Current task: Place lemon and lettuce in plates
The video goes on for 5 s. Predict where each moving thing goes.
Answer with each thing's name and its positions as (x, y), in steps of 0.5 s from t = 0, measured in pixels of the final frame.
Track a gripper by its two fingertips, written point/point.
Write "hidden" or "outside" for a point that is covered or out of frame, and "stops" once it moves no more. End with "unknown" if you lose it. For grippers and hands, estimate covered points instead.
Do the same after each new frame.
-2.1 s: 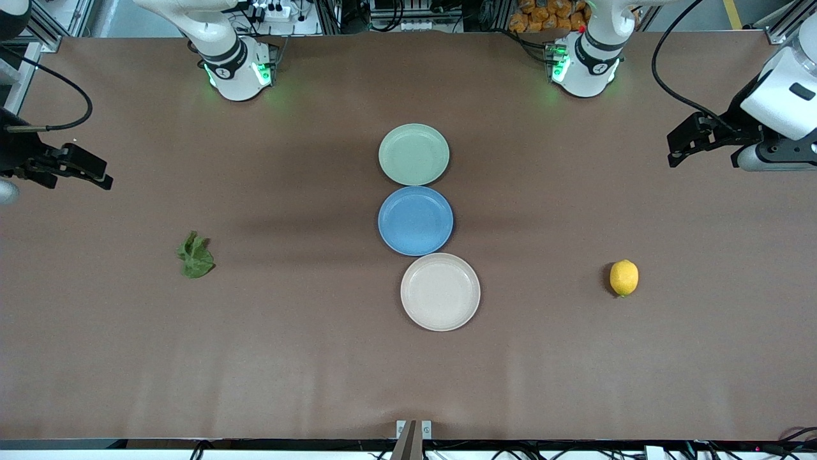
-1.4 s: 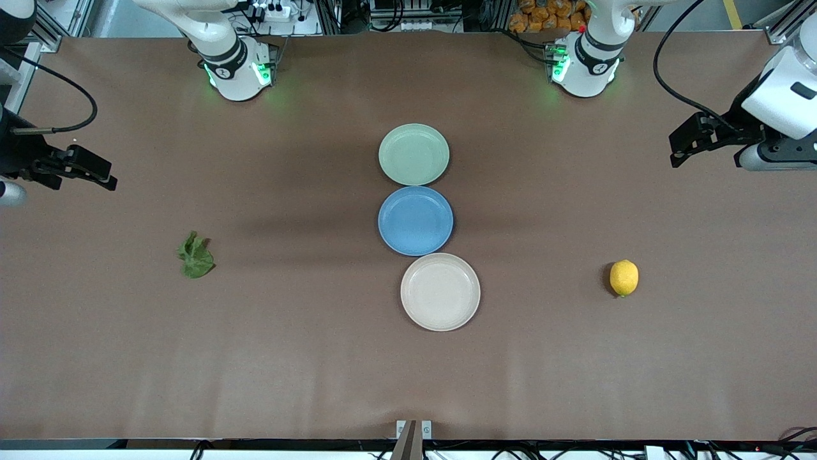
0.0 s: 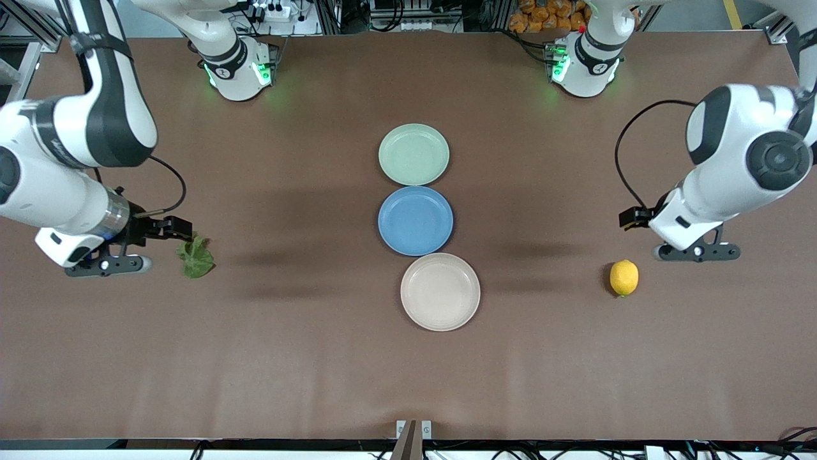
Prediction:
yellow lemon: (624, 277) (624, 277) (624, 277) (624, 277) hidden (624, 278) (624, 279) hidden hidden hidden (449, 279)
green lettuce leaf: (195, 257) (195, 257) (195, 257) (196, 257) (197, 259) (199, 259) (221, 252) (279, 229) (338, 205) (388, 173) (409, 153)
robot's left gripper: (627, 228)/(671, 227) (615, 247)/(656, 249) (607, 262)/(646, 267) (606, 264)/(642, 270) (608, 268)/(644, 275) (610, 272)/(639, 278) (613, 280)/(638, 285) (575, 289)/(600, 290) (508, 278)/(532, 274) (451, 266)/(475, 261) (434, 282)/(456, 276)
robot's right gripper: (147, 242)/(189, 238) (170, 248)/(208, 243) (169, 246)/(204, 240) (179, 254)/(212, 249) (188, 256)/(211, 253) (198, 251)/(199, 251) (208, 245)/(209, 244) (261, 226)/(263, 226) (329, 192)/(331, 192) (386, 162)/(387, 161) (402, 141)/(403, 141)

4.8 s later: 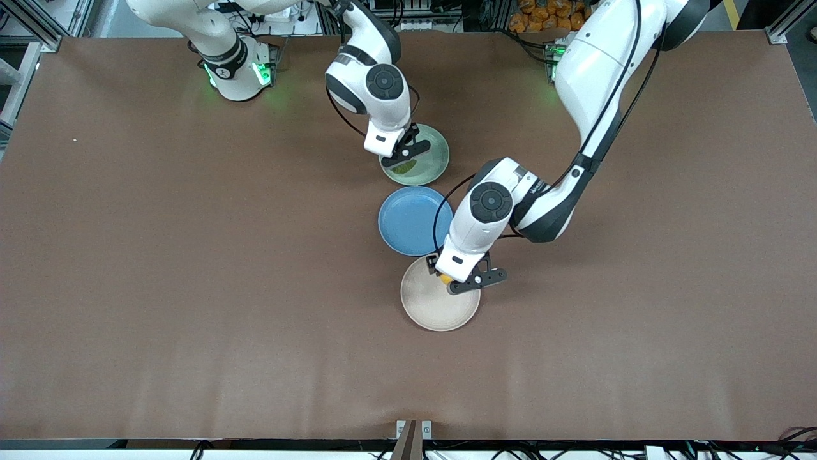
green lettuce leaf: (403, 158) (415, 147) stops
robot's left gripper: (437, 272)/(459, 266) (433, 288)/(456, 281) (440, 295)/(473, 285) (497, 310)/(531, 298) (558, 297)/(595, 286) (598, 241)/(637, 234) (609, 197)/(648, 190) (625, 208)/(668, 200) (655, 191)/(707, 189) (678, 159)/(735, 160) (684, 145)/(742, 148)
robot's right gripper: (397, 148)/(398, 148) (406, 137)/(414, 134) (392, 148)/(422, 136) (361, 160)/(393, 148) (302, 204)/(336, 193) (227, 245)/(263, 237) (170, 262)/(208, 259) (106, 252)/(150, 251) (52, 205)/(102, 205) (21, 169)/(75, 170) (10, 159)/(67, 160)

